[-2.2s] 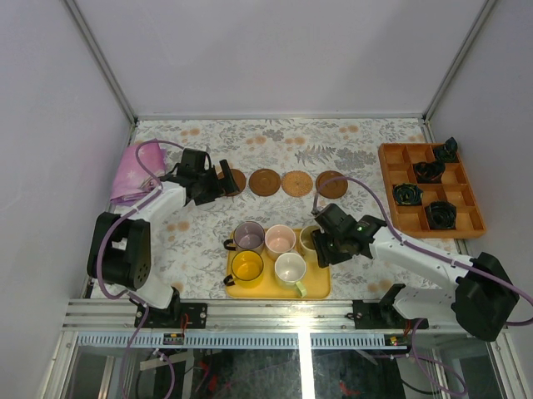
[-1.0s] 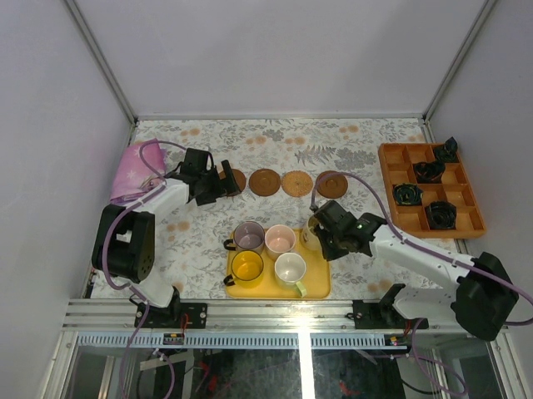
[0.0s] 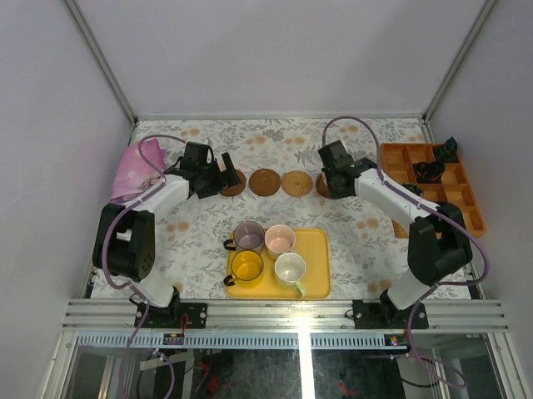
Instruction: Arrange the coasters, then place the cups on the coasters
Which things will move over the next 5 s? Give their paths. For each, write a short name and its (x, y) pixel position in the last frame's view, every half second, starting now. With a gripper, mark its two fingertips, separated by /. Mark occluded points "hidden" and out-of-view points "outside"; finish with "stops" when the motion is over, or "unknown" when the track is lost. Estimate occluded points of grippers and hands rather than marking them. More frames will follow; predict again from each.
robot's right gripper: (339, 194)/(342, 194) (339, 195)/(341, 195) (338, 194)/(340, 194) (338, 196)/(341, 195) (338, 196)/(341, 196) (338, 197)/(341, 197) (338, 197)/(340, 197) (331, 194)/(340, 193) (328, 195)/(341, 193) (329, 184)/(348, 183) (325, 194)/(343, 193)

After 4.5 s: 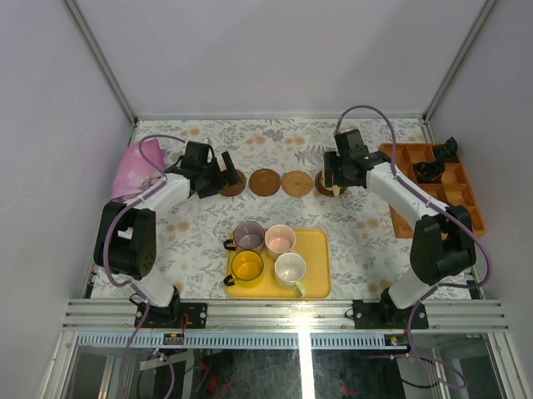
robot's right gripper: (329, 184)/(348, 182) (325, 194)/(343, 193) (320, 199)/(338, 198) (316, 197)/(333, 196) (320, 189)/(337, 187) (329, 177)/(345, 177) (331, 184)/(344, 184) (329, 188)/(330, 188) (322, 188)/(322, 188) (325, 186)/(325, 186) (327, 186)/(327, 186)

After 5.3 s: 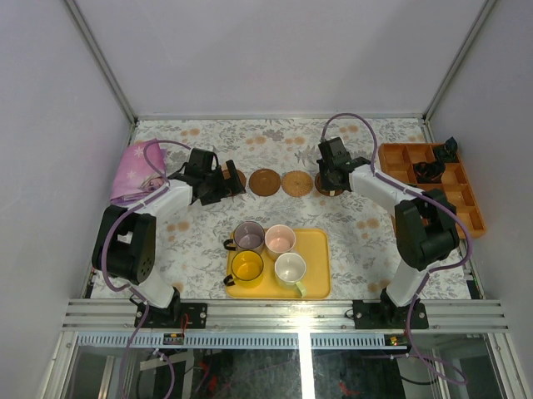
robot's right gripper: (327, 186)/(327, 186) (327, 188)/(327, 188) (329, 192)/(329, 192) (317, 180)/(327, 179) (316, 151)/(326, 150) (318, 160)/(327, 158) (320, 165)/(328, 164) (324, 168)/(324, 168) stops

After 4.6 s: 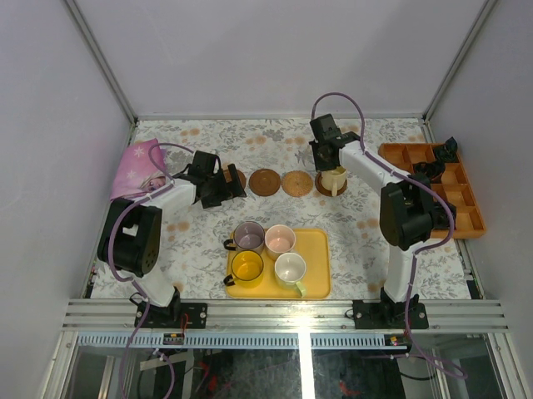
robot's right gripper: (323, 169)/(323, 169) (323, 169)/(323, 169) (322, 169)/(322, 169) (319, 169)/(327, 168) (319, 168)/(328, 167) (329, 161)/(341, 161) (306, 223)/(320, 219) (300, 280)/(321, 264) (298, 301)/(317, 281) (297, 294)/(309, 282) (301, 288)/(302, 287)

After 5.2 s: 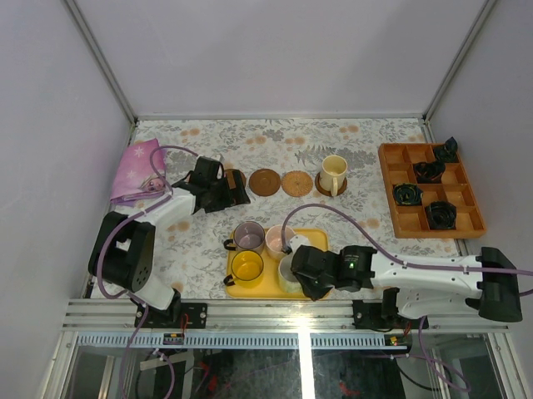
light green mug with white interior: (293, 273) hidden hidden hidden (297, 177) (299, 172) stops
robot's right gripper: (305, 293)/(308, 290) (315, 263)/(319, 261) (311, 196)/(315, 195) (299, 193)/(302, 193) (295, 191)/(298, 191) (299, 188)/(302, 188) (298, 188)/(302, 188) (298, 188)/(301, 188) (297, 189)/(300, 189) (291, 187)/(306, 187) (295, 186)/(312, 185)

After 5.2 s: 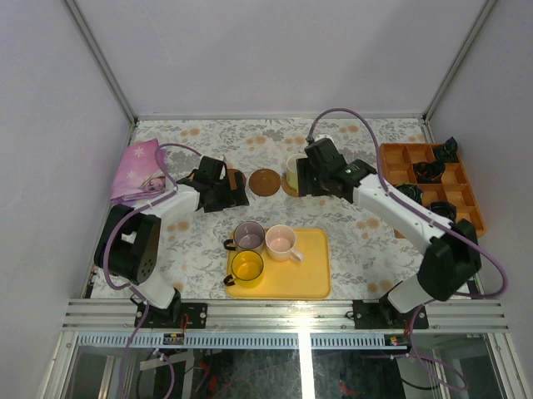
pink mug: (281, 243) (281, 243) (281, 243) (281, 243) (280, 244) (278, 233) (266, 190) hidden (262, 176) stops
robot's left gripper: (223, 208)/(248, 202) (223, 208)/(248, 202) (223, 208)/(248, 202) (222, 208)/(247, 202) (221, 209)/(246, 204) (221, 209)/(246, 204) (218, 207)/(244, 201) (213, 203)/(239, 197) stops
robot's right gripper: (300, 190)/(318, 188) (299, 235)/(314, 227) (289, 254)/(302, 244) (291, 260)/(302, 251) (292, 256)/(292, 256) (296, 253)/(298, 252) (270, 201)/(272, 200) (266, 185)/(269, 185) (257, 185)/(259, 185) stops

